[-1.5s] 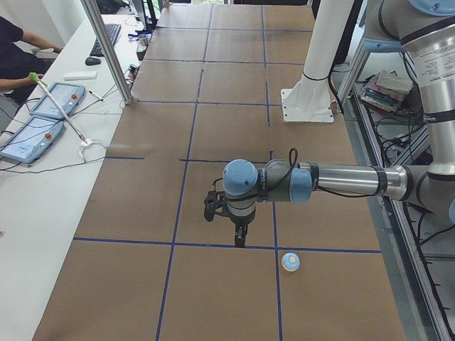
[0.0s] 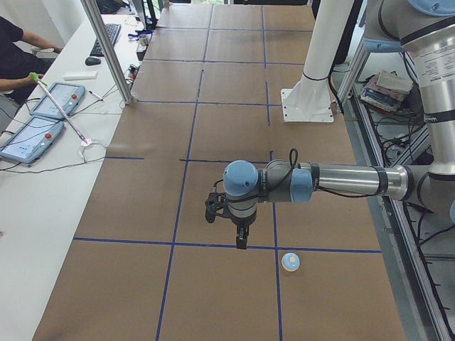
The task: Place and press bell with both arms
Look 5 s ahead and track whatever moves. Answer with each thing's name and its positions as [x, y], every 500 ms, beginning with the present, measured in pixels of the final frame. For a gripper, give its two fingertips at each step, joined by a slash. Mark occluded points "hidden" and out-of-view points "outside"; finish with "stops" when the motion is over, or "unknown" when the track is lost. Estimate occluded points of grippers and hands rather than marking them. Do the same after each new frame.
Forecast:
robot's left gripper: [243, 244]/[246, 219] [246, 247]/[248, 221] [242, 246]/[247, 221] [247, 258]/[249, 234] [269, 264]/[267, 241] [285, 272]/[282, 248] [289, 273]/[287, 250] [292, 275]/[290, 252] [289, 272]/[288, 250] [288, 266]/[287, 250] [266, 218]/[265, 203]

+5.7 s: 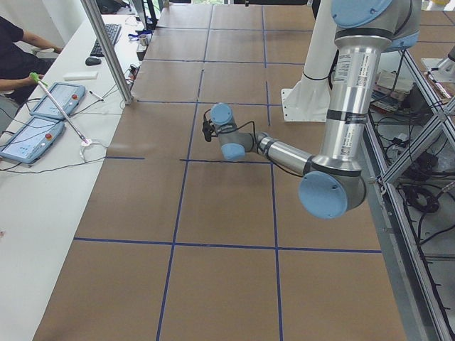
robot's left gripper: [233, 144]/[231, 132] [229, 110]/[226, 101] [223, 98]/[220, 91] [219, 103]/[215, 96] [218, 105]/[214, 98] [219, 106]/[213, 96] [225, 98]/[219, 87] [229, 105]/[223, 92] [238, 117]/[233, 103] [241, 124]/[237, 109] [241, 123]/[237, 109]
robot's right gripper: [248, 8]/[246, 3] [248, 8]/[246, 3] [248, 8]/[246, 3] [248, 8]/[246, 3] [248, 8]/[246, 4] [248, 9]/[245, 4] [240, 8]/[238, 4] [229, 20]/[228, 16] [230, 54]/[231, 49] [223, 82]/[225, 77] [221, 91]/[221, 91]

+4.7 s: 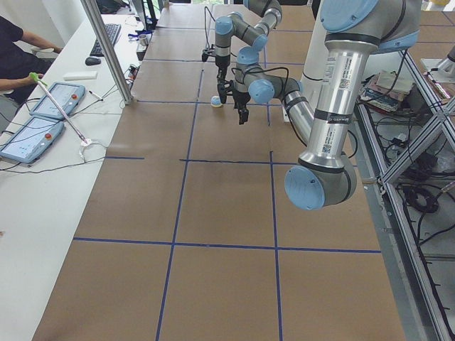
robot's left gripper: [241, 124]/[237, 110] [241, 123]/[237, 108] [241, 123]/[237, 108] [241, 123]/[237, 108] [241, 122]/[237, 108] [241, 122]/[237, 107] [241, 122]/[237, 108] [241, 124]/[237, 109] [241, 135]/[242, 121] [234, 156]/[239, 141] [229, 201]/[239, 181]
robot's right gripper: [221, 88]/[223, 85] [221, 92]/[221, 92] [220, 93]/[220, 93] [217, 97]/[217, 97] [217, 98]/[217, 98] [217, 97]/[217, 97] [221, 77]/[221, 77] [226, 54]/[226, 54] [228, 33]/[228, 28] [236, 11]/[233, 5] [243, 1]/outside

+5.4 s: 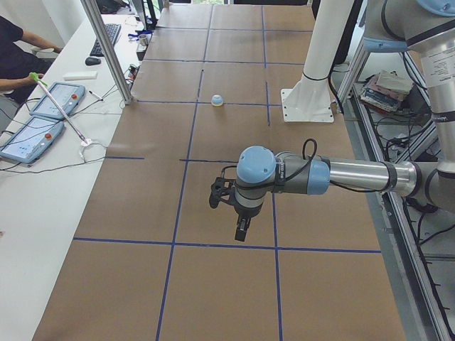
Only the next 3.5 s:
robot's left gripper: [240, 236]/[247, 211] [246, 244]/[248, 218] [238, 236]/[241, 211] [242, 238]/[244, 213] [242, 236]/[243, 211] [244, 233]/[244, 208] [240, 239]/[241, 213] [234, 238]/[236, 212]

